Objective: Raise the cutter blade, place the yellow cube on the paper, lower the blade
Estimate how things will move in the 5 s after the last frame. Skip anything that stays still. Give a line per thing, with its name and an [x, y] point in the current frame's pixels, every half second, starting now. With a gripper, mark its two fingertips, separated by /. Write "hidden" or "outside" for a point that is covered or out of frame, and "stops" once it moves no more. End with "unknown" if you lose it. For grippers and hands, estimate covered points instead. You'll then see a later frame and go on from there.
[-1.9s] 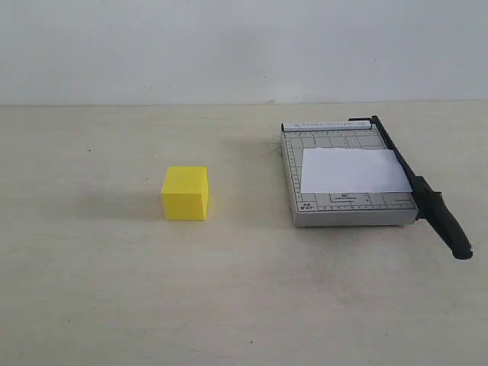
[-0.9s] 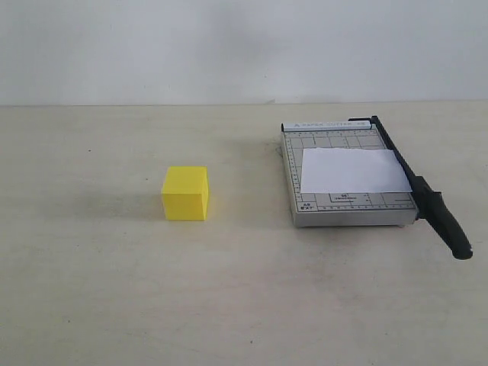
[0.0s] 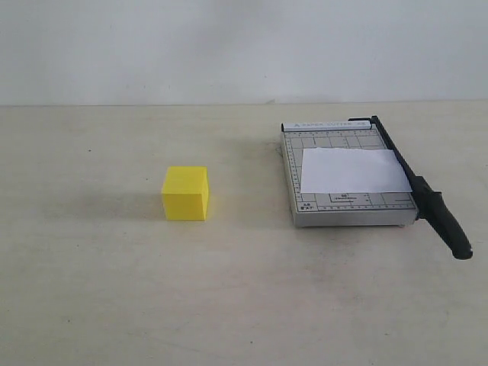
left gripper: outside outside outside outside outside outside outside [94, 97]/[84, 88] [124, 122]/[89, 97] [139, 136]/[98, 108] [147, 146]/[108, 118]
right gripper: outside outside outside outside outside outside outside [481, 69]/[486, 93] [431, 96]/[444, 123] [411, 130]/[428, 158] [403, 164]/[421, 193]

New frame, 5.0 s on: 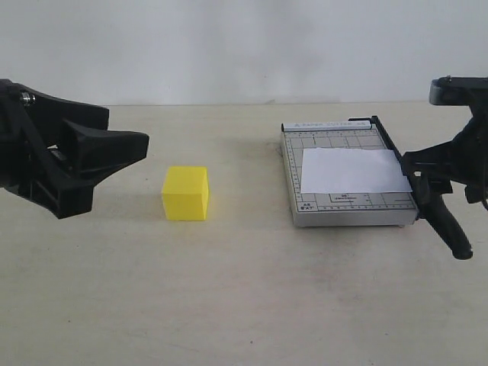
black cutter blade with handle: [427, 195] [427, 195] [427, 195] [427, 195] [428, 192] [431, 181] [434, 159] [435, 150] stops
left gripper: [147, 146]/[108, 118] [147, 146]/[108, 118] [147, 146]/[108, 118] [147, 146]/[108, 118] [146, 145]/[106, 117] [146, 144]/[106, 117] [146, 144]/[106, 117] [148, 146]/[108, 118] [219, 155]/[187, 131] [337, 148]/[314, 129] [348, 157]/[335, 147]
right gripper: [403, 164]/[421, 193] [397, 178]/[417, 209] [395, 185]/[417, 215] [396, 188]/[424, 213] [397, 183]/[424, 209] [401, 170]/[427, 198] [409, 142]/[432, 168] [420, 135]/[435, 163] [445, 61]/[457, 78] [467, 18]/[482, 24] outside

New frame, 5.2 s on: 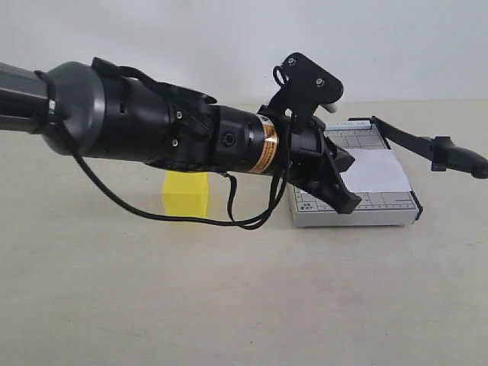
left gripper: [353, 161]/[343, 155] [340, 170]/[334, 165] [334, 168]/[329, 163] [349, 171]/[343, 165] [335, 178]/[329, 173] [348, 186]/[342, 180] [344, 187]/[338, 180] [306, 175]/[300, 169] [316, 169]/[311, 163] [325, 167]/[319, 162] [327, 178]/[321, 172]

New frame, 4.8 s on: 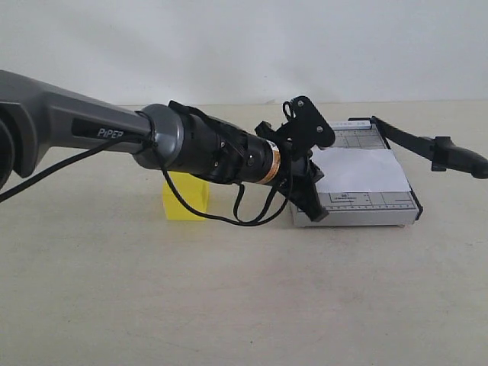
white paper sheet: [353, 170] [355, 171] [357, 172] [357, 172] [357, 172] [359, 172] [368, 174] stops
left gripper: [323, 176]/[316, 170] [334, 180]/[328, 174] [345, 184]/[339, 178] [339, 163]/[333, 157] [323, 174]/[317, 168] [324, 181]/[318, 175] [341, 187]/[335, 181] [344, 187]/[338, 181] [345, 185]/[339, 179] [342, 174]/[336, 168] [336, 176]/[330, 170]

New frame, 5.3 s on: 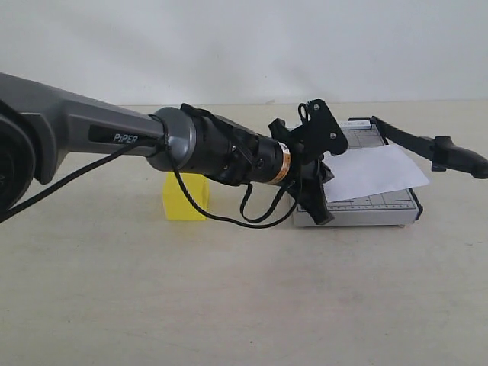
white paper sheet: [370, 173] [375, 172] [380, 173] stops
left gripper: [332, 177]/[327, 171] [339, 178]/[334, 172] [351, 181]/[345, 175] [314, 144]/[307, 137] [266, 132]/[260, 118] [232, 147]/[229, 122] [212, 163]/[217, 135] [197, 179]/[210, 148] [203, 190]/[219, 160] [205, 201]/[220, 173] [207, 212]/[221, 186]

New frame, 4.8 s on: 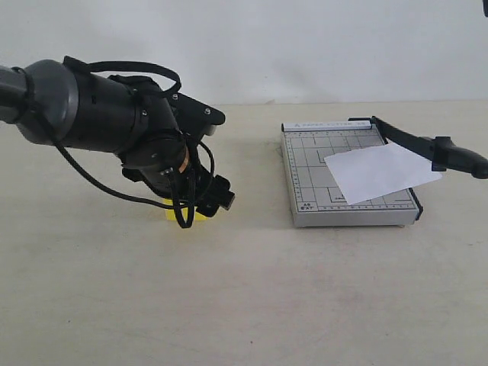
yellow cube: [185, 193] [191, 191] [199, 184] [199, 174] [197, 169] [197, 169] [197, 169] [197, 169] [197, 169] [194, 165] [193, 164]
left gripper: [207, 211]/[222, 184] [207, 215]/[220, 189] [226, 168]/[226, 156] [242, 136]/[238, 130] [228, 132]/[245, 112] [210, 169]/[228, 148] [187, 174]/[202, 159] [191, 174]/[207, 159] [197, 183]/[213, 169] [186, 181]/[201, 168] [187, 190]/[201, 177]
right gripper: [485, 8]/[486, 18] [485, 8]/[486, 18] [485, 8]/[486, 18] [483, 7]/[486, 17] [480, 6]/[486, 16] [477, 10]/[486, 20] [475, 16]/[486, 26] stops

